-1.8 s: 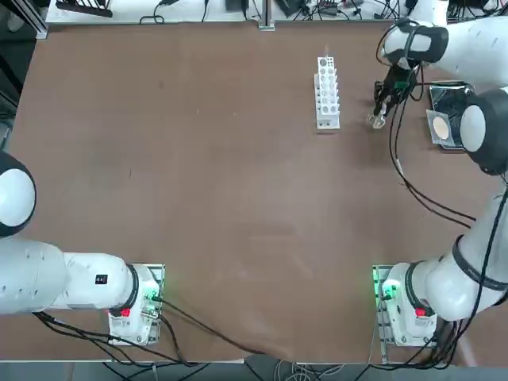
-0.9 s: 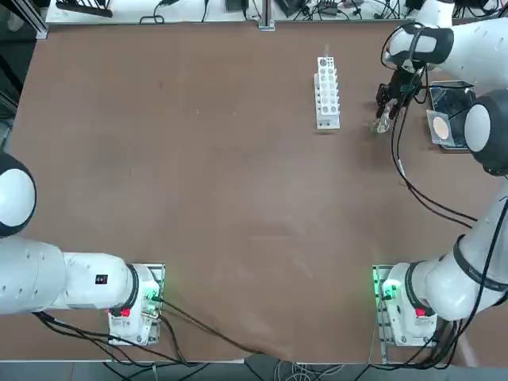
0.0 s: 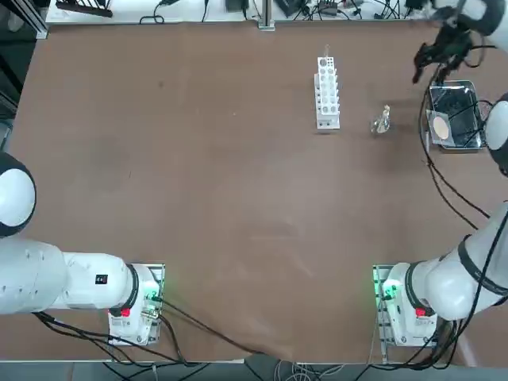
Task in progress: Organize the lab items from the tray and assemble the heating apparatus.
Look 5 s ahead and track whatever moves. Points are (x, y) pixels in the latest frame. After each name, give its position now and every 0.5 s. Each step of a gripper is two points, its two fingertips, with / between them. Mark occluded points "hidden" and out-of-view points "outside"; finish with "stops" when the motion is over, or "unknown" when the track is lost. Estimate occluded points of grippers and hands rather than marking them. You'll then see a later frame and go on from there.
right gripper: (414, 81)/(438, 84) (445, 82)/(469, 87) (465, 86)/(487, 95) (473, 93)/(490, 106) (471, 95)/(486, 108) (470, 96)/(483, 110) (471, 100)/(483, 113) (471, 101)/(480, 115) stops

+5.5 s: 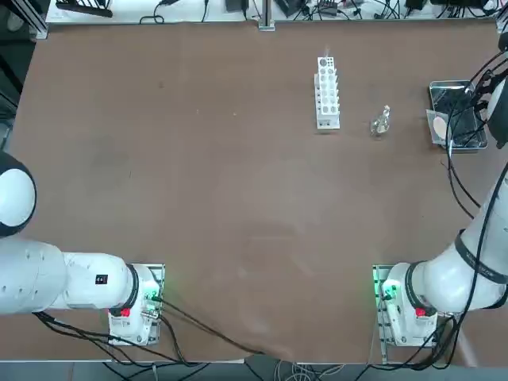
black metal tripod stand: (474, 120) (474, 120) (474, 120) (474, 120) (474, 118) (475, 111) (477, 96) (470, 71) (438, 57) (413, 64) (399, 82)
right gripper: (471, 102)/(477, 110) (471, 102)/(477, 110) (471, 102)/(476, 110) (471, 104)/(475, 110) (472, 105)/(475, 107) (472, 97)/(475, 99) (469, 84)/(472, 87) (461, 60)/(465, 63) (431, 46)/(435, 49) (405, 54)/(409, 57) (391, 72)/(395, 75)

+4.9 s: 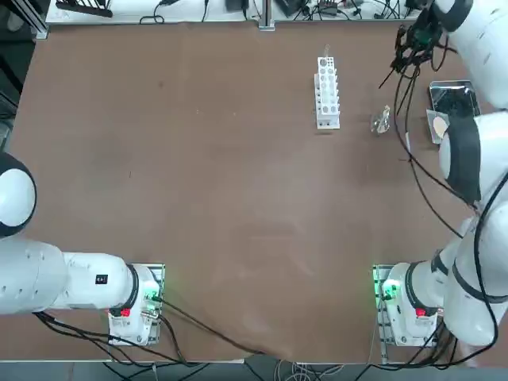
black metal tripod stand: (400, 77) (395, 97) (392, 101) (385, 101) (384, 107) (384, 111) stops
right gripper: (392, 67)/(397, 70) (386, 87)/(391, 89) (383, 90)/(388, 92) (377, 90)/(382, 92) (376, 96)/(381, 98) (377, 99)/(382, 102) (375, 99)/(387, 105) (378, 90)/(396, 100) (387, 73)/(407, 83) (397, 56)/(419, 67) (412, 55)/(435, 64)

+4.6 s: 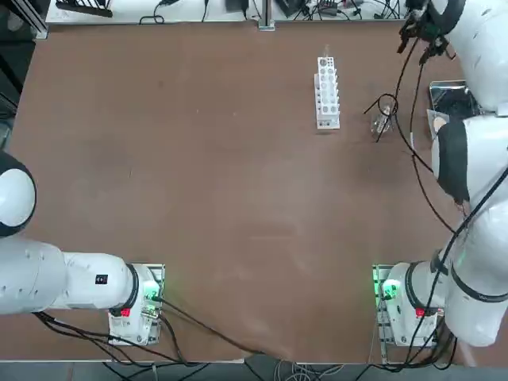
right gripper: (399, 52)/(421, 63) (417, 56)/(440, 64) (434, 60)/(458, 65) (444, 67)/(469, 70) (432, 82)/(454, 86) (422, 98)/(442, 102) (418, 108)/(437, 111) (419, 113)/(438, 113) (420, 117)/(439, 115) (422, 119)/(440, 117) (425, 121)/(441, 118)

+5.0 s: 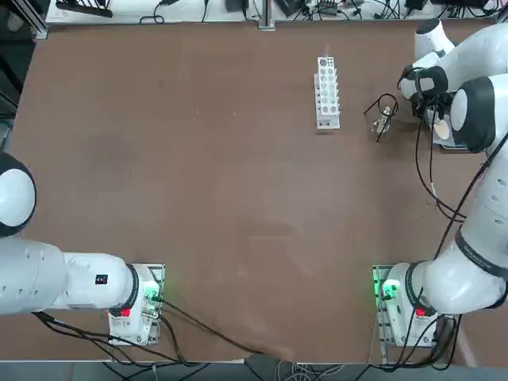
wire gauze square with white centre: (441, 129) (441, 129) (442, 127) (442, 126) (442, 124) (443, 123) (445, 113) hidden hidden hidden hidden
right gripper: (425, 121)/(441, 118) (427, 122)/(437, 120) (430, 123)/(433, 121) (431, 120)/(434, 119) (432, 118)/(435, 116) (434, 115)/(437, 113) (438, 102)/(442, 100) (426, 89)/(429, 87) (408, 77)/(411, 76) (386, 79)/(389, 78) (370, 88)/(373, 87)

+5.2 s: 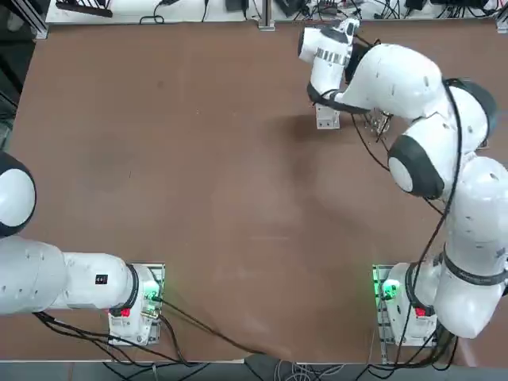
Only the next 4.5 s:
right gripper: (365, 94)/(368, 92) (366, 97)/(369, 95) (367, 99)/(370, 98) (366, 100)/(369, 99) (366, 102)/(369, 100) stops

